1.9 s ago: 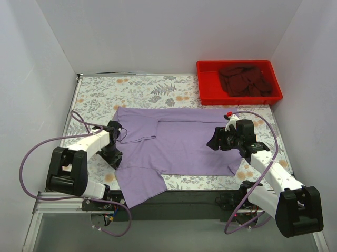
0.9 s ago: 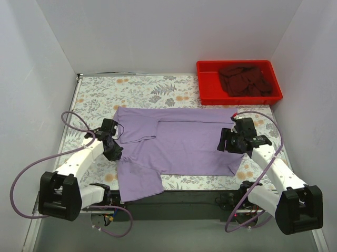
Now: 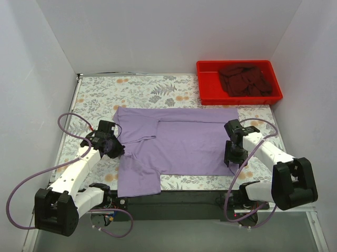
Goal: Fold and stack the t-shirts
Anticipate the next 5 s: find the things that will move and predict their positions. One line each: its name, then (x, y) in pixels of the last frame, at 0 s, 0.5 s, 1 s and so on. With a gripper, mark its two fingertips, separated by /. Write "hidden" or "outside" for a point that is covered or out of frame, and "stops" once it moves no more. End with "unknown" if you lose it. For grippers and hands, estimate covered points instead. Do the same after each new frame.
purple t-shirt: (171, 146) (171, 146) (171, 146) (171, 146) (170, 142) (172, 135) (172, 132) stops
robot's left gripper: (124, 151)/(124, 151) (125, 151)/(125, 151) (125, 151)/(125, 151) (125, 152)/(125, 152) (119, 147)/(119, 147) (117, 138)/(117, 138) (117, 134)/(117, 134) (116, 131)/(116, 131) (115, 133)/(117, 124) (124, 148)/(129, 137) (130, 166)/(134, 160)
robot's right gripper: (228, 166)/(239, 167) (227, 164)/(236, 165) (230, 166)/(234, 167) (236, 160)/(236, 160) (248, 149)/(248, 149) (246, 136)/(246, 136) (244, 132)/(244, 132) (243, 128)/(243, 128) (238, 124)/(248, 129) (212, 139)/(225, 140) (205, 150)/(218, 151)

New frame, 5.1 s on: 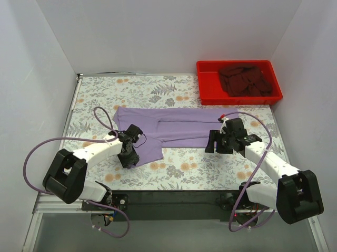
robot's left gripper: (131, 166)/(133, 163) (138, 143)/(138, 143) (141, 112)/(141, 112) (137, 108)/(140, 103) (124, 122)/(128, 113) (118, 142)/(126, 128) (118, 140)/(126, 126) (118, 141)/(126, 126) (117, 152)/(119, 136) (117, 147)/(117, 143) (111, 160)/(109, 150)
robot's right gripper: (205, 150)/(217, 151) (205, 149)/(217, 149) (207, 149)/(219, 149) (216, 139)/(228, 140) (205, 137)/(212, 137) (174, 138)/(178, 137) (171, 129)/(176, 127) (193, 115)/(201, 114) (224, 135)/(231, 139) (231, 139)/(235, 144) (243, 145)/(248, 151)

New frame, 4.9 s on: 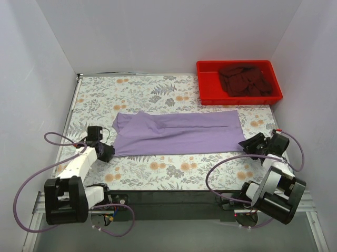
robot's left gripper: (112, 155)/(111, 152) (105, 140)/(105, 124) (128, 114)/(132, 105) (140, 111)/(144, 106) (141, 111)/(144, 108) (143, 112)/(144, 111) (143, 113)/(143, 113) (143, 112)/(143, 112) (137, 113)/(137, 113) (136, 111)/(138, 107) (140, 114)/(143, 111)
robot's right gripper: (241, 143)/(245, 149) (220, 136)/(228, 139) (177, 120)/(183, 118) (166, 123)/(171, 122) (164, 124)/(169, 123) (164, 126)/(168, 125) (162, 124)/(167, 123) (163, 124)/(164, 123) (161, 118)/(161, 118) (163, 118)/(163, 118) (163, 121)/(163, 121)

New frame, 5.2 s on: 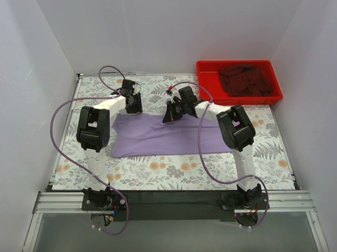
robot's left gripper: (140, 114)/(143, 111) (140, 114)/(142, 112) (142, 113)/(142, 113) (139, 111)/(139, 111) (137, 108)/(137, 108) (135, 109)/(135, 109) (134, 109)/(134, 109) (131, 115)/(131, 115) (130, 124)/(130, 124) (122, 128)/(129, 118) (124, 149)/(127, 141)
robot's right gripper: (163, 121)/(163, 121) (163, 121)/(163, 121) (163, 123)/(163, 123) (164, 122)/(164, 122) (164, 119)/(164, 119) (163, 118)/(163, 118) (162, 117)/(162, 117) (160, 123)/(160, 123) (160, 131)/(160, 130) (162, 137)/(165, 135) (200, 140)/(206, 138)

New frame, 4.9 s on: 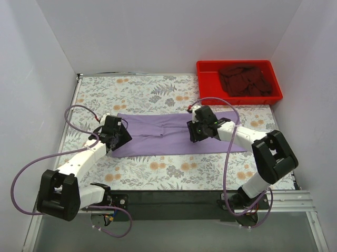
purple t-shirt: (178, 134) (179, 132) (171, 143) (172, 143) (172, 142) (169, 136) (164, 130) stops
robot's left gripper: (124, 144)/(127, 135) (123, 138)/(125, 131) (123, 113)/(128, 104) (132, 112)/(138, 102) (135, 127)/(139, 121) (140, 110)/(146, 102) (144, 102)/(153, 93) (143, 109)/(151, 96) (140, 167)/(149, 154) (141, 180)/(149, 168) (144, 183)/(150, 176)
robot's right gripper: (190, 139)/(196, 137) (200, 145)/(206, 144) (172, 169)/(177, 166) (183, 168)/(188, 163) (185, 174)/(190, 169) (166, 171)/(171, 167) (153, 161)/(160, 156) (187, 161)/(197, 156) (193, 170)/(201, 167) (194, 170)/(197, 168) (195, 170)/(195, 170)

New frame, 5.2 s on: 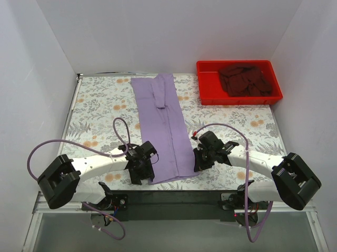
purple t-shirt: (164, 130) (164, 132) (165, 144) (163, 130) (161, 124) stops
robot's left gripper: (144, 183)/(150, 176) (151, 182)/(151, 182) (151, 195)/(151, 195) (142, 145)/(142, 145) (139, 130)/(139, 130) (140, 128)/(141, 127) (142, 129)/(147, 119) (159, 152)/(162, 148) (159, 155)/(163, 151) (154, 153)/(158, 147) (148, 156)/(152, 150)
robot's right gripper: (195, 170)/(195, 170) (194, 171)/(194, 171) (200, 186)/(200, 186) (189, 140)/(189, 140) (186, 127)/(186, 127) (185, 125)/(185, 125) (182, 123)/(188, 120) (176, 137)/(178, 136) (170, 115)/(173, 114) (159, 129)/(161, 127) (156, 125)/(159, 123)

